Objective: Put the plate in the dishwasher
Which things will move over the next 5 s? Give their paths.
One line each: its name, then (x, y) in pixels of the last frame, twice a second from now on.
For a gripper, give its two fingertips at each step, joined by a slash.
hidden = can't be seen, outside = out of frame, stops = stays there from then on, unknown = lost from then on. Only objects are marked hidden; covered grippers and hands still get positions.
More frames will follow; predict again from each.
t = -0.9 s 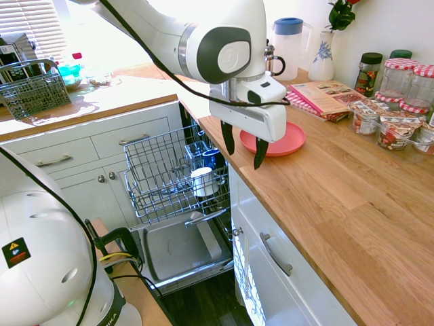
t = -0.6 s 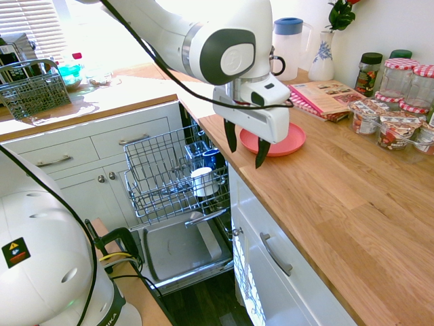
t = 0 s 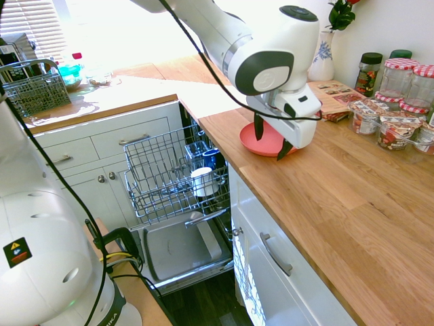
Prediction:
red plate: (273, 139) (272, 138) (268, 135) (263, 133) (239, 131) (205, 129) (171, 127) (159, 137) (157, 151) (154, 164) (152, 168)
robot gripper with black fingers: (258, 140)/(278, 160) (272, 137)/(287, 159) (277, 139)/(286, 153) (279, 142)/(282, 149) (255, 135)/(256, 139) (218, 123)/(219, 126) (181, 112)/(183, 113) (163, 118)/(165, 118) (154, 132)/(156, 131) (146, 147)/(149, 146) (141, 152)/(146, 149)

